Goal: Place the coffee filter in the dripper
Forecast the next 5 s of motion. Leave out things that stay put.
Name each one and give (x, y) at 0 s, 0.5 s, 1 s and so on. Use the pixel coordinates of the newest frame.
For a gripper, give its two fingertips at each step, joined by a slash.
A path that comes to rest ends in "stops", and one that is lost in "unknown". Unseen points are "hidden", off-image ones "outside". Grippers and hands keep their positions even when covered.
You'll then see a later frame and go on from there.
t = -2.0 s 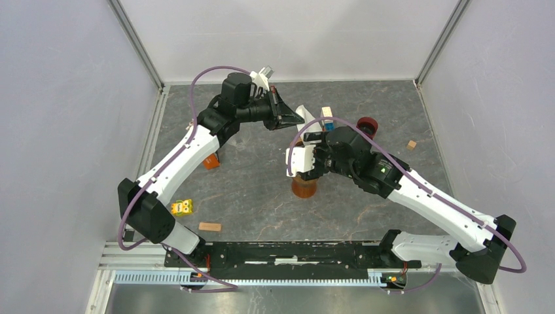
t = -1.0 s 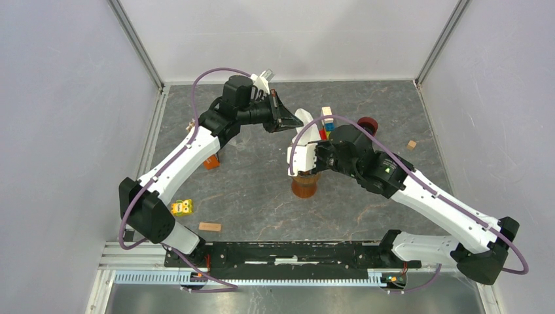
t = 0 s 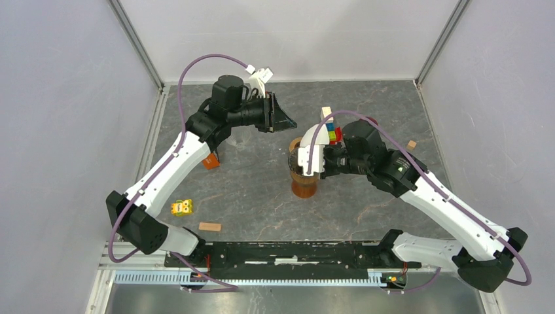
white paper coffee filter: (314, 141) (311, 150) (310, 154) (307, 157) stops
robot's left gripper: (292, 124)/(296, 125) (292, 126)/(297, 128) (298, 138)/(305, 143) (292, 142)/(302, 150) (289, 142)/(300, 150) (289, 144)/(300, 152) (289, 143)/(300, 151) (289, 143)/(300, 152) (289, 146)/(299, 155) (290, 149)/(300, 158) (290, 151)/(300, 160)
robot's right gripper: (307, 158)/(307, 158) (307, 168)/(307, 168) (308, 173)/(308, 173) (307, 174)/(307, 174) (307, 175)/(307, 175) (309, 181)/(308, 171) (309, 178)/(308, 163) (311, 187)/(309, 168) (310, 189)/(308, 171) stops

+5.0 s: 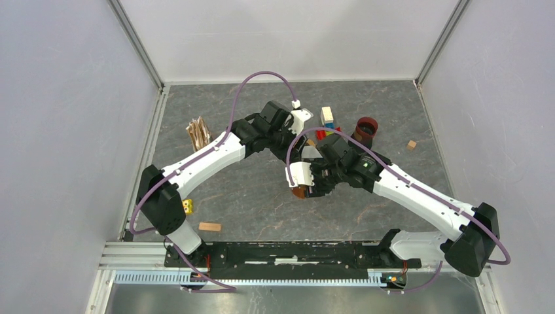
robot's left gripper: (290, 151)/(300, 160) (290, 150)/(301, 161) (290, 146)/(303, 159) (287, 135)/(304, 153) (285, 137)/(301, 155) (284, 143)/(300, 161) stops

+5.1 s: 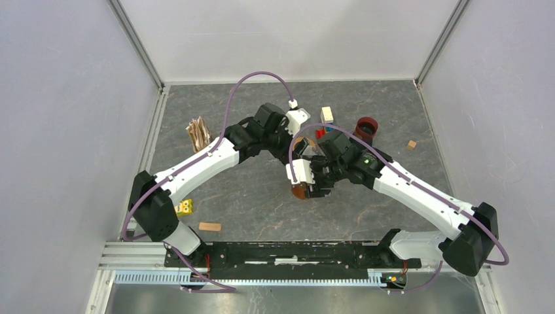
robot's left gripper: (284, 142)/(300, 159) (285, 139)/(301, 156) (285, 136)/(301, 154) (282, 135)/(298, 154) (280, 136)/(296, 155) (281, 139)/(296, 159) (282, 131)/(298, 151) (242, 113)/(263, 122) (237, 128)/(255, 137) stops
robot's right gripper: (308, 193)/(304, 172) (309, 193)/(306, 171) (310, 196)/(306, 175) (309, 196)/(304, 173) (308, 194)/(304, 169) (310, 191)/(307, 164) (314, 188)/(313, 160) (319, 158)/(327, 130) (349, 124)/(368, 107) (358, 133)/(373, 122) (359, 137)/(363, 134)

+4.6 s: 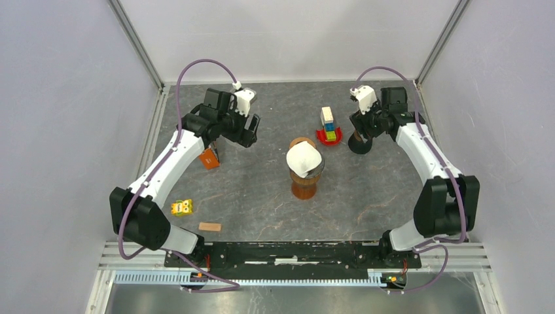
dark carafe with red rim: (364, 134) (365, 140) (363, 142) (309, 151) (257, 161) (259, 174) (256, 178) stops
robot's left gripper: (238, 129)/(256, 139) (238, 131)/(257, 141) (234, 133)/(253, 144) (210, 127)/(232, 133) (195, 118)/(219, 122) (195, 118)/(219, 122) (195, 119)/(220, 123) stops
robot's right gripper: (358, 134)/(371, 124) (360, 137)/(362, 135) (360, 144)/(360, 144) (309, 112)/(309, 112) (261, 162)/(261, 162) (259, 180)/(259, 180) (254, 183)/(254, 183) (254, 185)/(254, 184) (252, 182)/(250, 170) (283, 109)/(294, 89) (300, 129)/(310, 114)

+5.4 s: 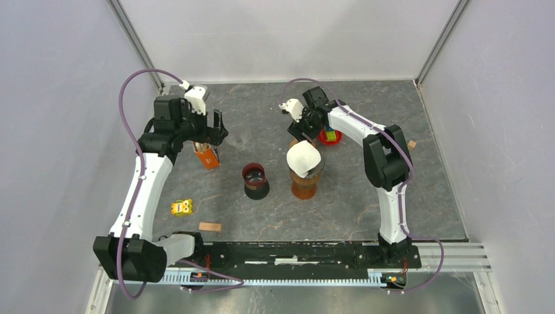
wooden ring holder: (302, 148) (300, 140) (298, 132) (286, 128) (262, 153) (255, 173) stops
robot's left gripper: (204, 127)/(226, 132) (205, 127)/(227, 133) (205, 127)/(227, 133) (198, 123)/(221, 127) (189, 120)/(214, 121) (183, 120)/(208, 119) (182, 118)/(208, 118) (183, 118)/(208, 119) (190, 120)/(214, 122) (211, 110)/(230, 115) (221, 130)/(235, 135)
robot's right gripper: (302, 144)/(310, 130) (305, 149)/(310, 140) (301, 131)/(305, 125) (286, 115)/(290, 108) (259, 142)/(260, 134) (255, 166)/(255, 158) (253, 165)/(253, 157) (253, 168)/(254, 158) (252, 165)/(253, 148) (259, 142)/(262, 120) (267, 153)/(269, 132)

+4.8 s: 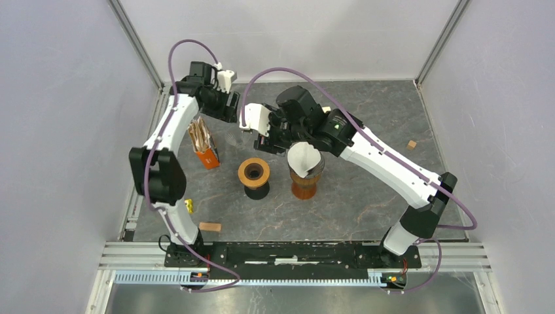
clear glass dripper: (238, 137) (238, 137) (238, 134) (238, 124) (246, 141) (252, 159) (253, 161) (253, 163) stops
robot's left gripper: (219, 115)/(235, 121) (223, 134)/(234, 137) (231, 137)/(231, 137) (231, 121)/(231, 121) (240, 140)/(240, 140) (247, 157)/(247, 157) (246, 159)/(246, 159) (245, 161)/(245, 161) stops
robot's right gripper: (263, 146)/(266, 125) (267, 153)/(269, 133) (267, 153)/(269, 134) (268, 153)/(268, 132) (265, 165)/(259, 143) (266, 180)/(259, 166) (261, 178)/(258, 171) (259, 177)/(257, 173) stops

